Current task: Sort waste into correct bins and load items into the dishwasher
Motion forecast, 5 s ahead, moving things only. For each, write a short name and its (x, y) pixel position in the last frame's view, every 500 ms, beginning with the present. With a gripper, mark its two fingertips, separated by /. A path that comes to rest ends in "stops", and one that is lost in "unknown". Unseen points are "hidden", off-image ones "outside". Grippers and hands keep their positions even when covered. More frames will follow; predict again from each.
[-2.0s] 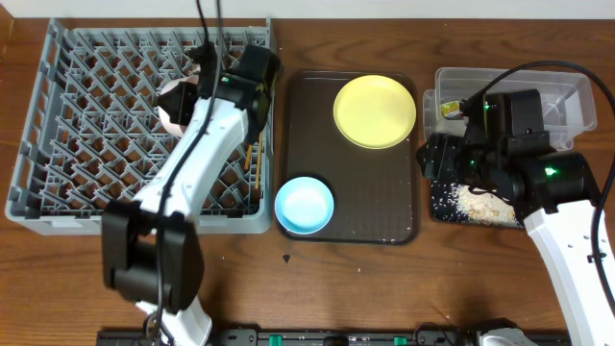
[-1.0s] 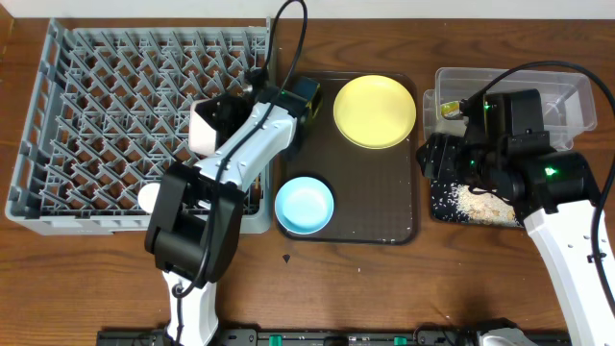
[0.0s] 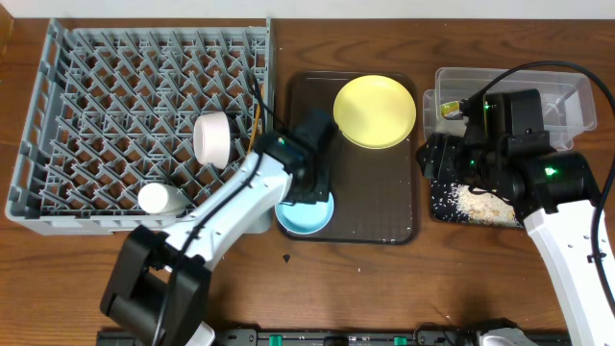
light blue bowl: (304, 205) (315, 202) (327, 200) (337, 197) (343, 196) (341, 200) (295, 187) (188, 142) (119, 120) (121, 125) (135, 125)
robot's left gripper: (309, 192)/(311, 192) (370, 200)/(371, 201) (324, 196)/(326, 196) (370, 200)/(374, 201) (302, 187)/(323, 188) (316, 201)/(320, 202) (291, 184)/(292, 184) (151, 111)/(152, 111) (86, 120)/(88, 120) (97, 126)/(98, 126) (116, 123)/(121, 124)

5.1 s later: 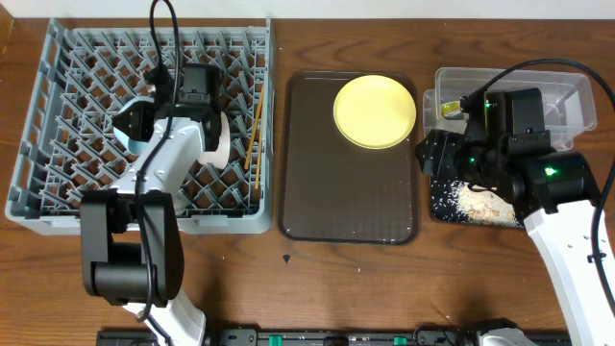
light blue bowl: (135, 125) (130, 123) (130, 122) (133, 119) (133, 116) (130, 119) (133, 119) (145, 119) (169, 126) (187, 136) (189, 139)
robot's left gripper: (116, 123)/(123, 125) (106, 125)/(107, 126) (109, 122)/(111, 123) (110, 117)/(111, 117) (113, 113)/(114, 113) (109, 115)/(110, 115) (112, 121)/(114, 121) (135, 113)/(144, 116) (157, 98)/(180, 103) (177, 118)/(202, 122) (283, 109)/(307, 111)

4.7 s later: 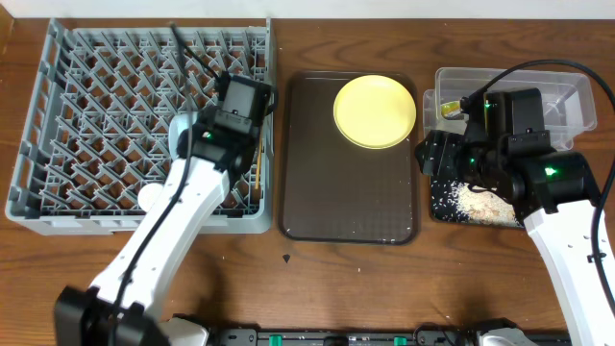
yellow plate: (375, 111) (375, 111) (375, 111) (373, 110) (368, 109) (361, 116) (358, 122) (351, 129) (361, 113) (342, 134) (303, 153)
robot's left gripper: (212, 124)/(239, 127) (313, 121)/(335, 123) (307, 140)/(331, 141) (285, 143)/(322, 148) (284, 146)/(321, 151) (283, 147)/(321, 153) (282, 148)/(320, 153) (278, 147)/(319, 152) (277, 142)/(318, 146) (295, 145)/(325, 148) (283, 156)/(287, 155)
robot's right gripper: (418, 151)/(452, 159) (420, 150)/(452, 157) (403, 133)/(424, 143) (392, 129)/(401, 135) (375, 138)/(389, 145) (370, 139)/(390, 148) (385, 147)/(392, 151) (390, 138)/(390, 138) (410, 108)/(410, 108) (382, 119)/(382, 119) (363, 131)/(376, 120)

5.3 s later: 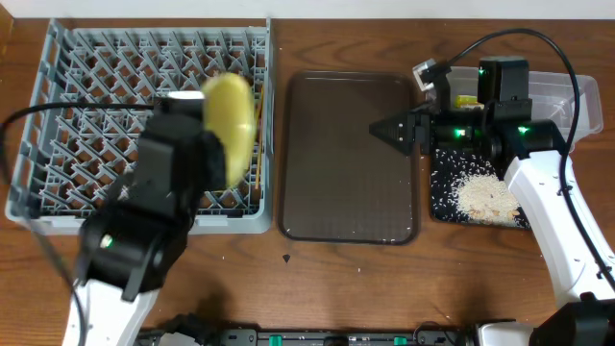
yellow plate: (226, 130) (183, 124) (154, 120) (133, 135) hidden hidden hidden (134, 136) stops
robot's left gripper: (191, 138)/(198, 138) (100, 120)/(106, 120) (138, 114)/(143, 116) (139, 110)/(153, 116) (127, 110)/(159, 114) (110, 151)/(175, 152) (100, 164)/(170, 165) stops
robot's right gripper: (372, 128)/(389, 121) (377, 129)/(400, 124) (377, 129)/(401, 123) (377, 130)/(401, 124) (378, 132)/(402, 128) (402, 135)/(446, 116) (421, 154)/(472, 128) (449, 162)/(510, 144) (441, 203)/(497, 188) (430, 206)/(482, 190) (429, 207)/(482, 191)

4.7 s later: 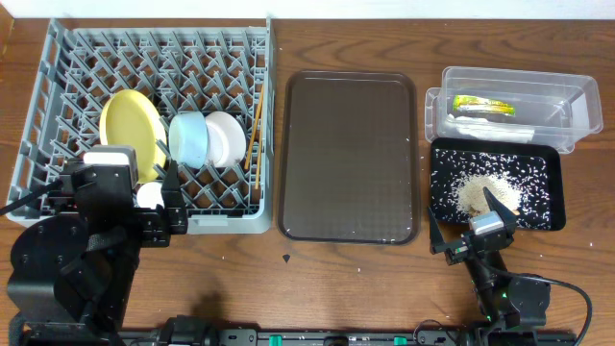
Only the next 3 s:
robot's left gripper: (102, 163)/(173, 166) (102, 163)/(173, 166) (109, 176)/(177, 175) (137, 195)/(190, 186) (157, 201)/(203, 192) stops

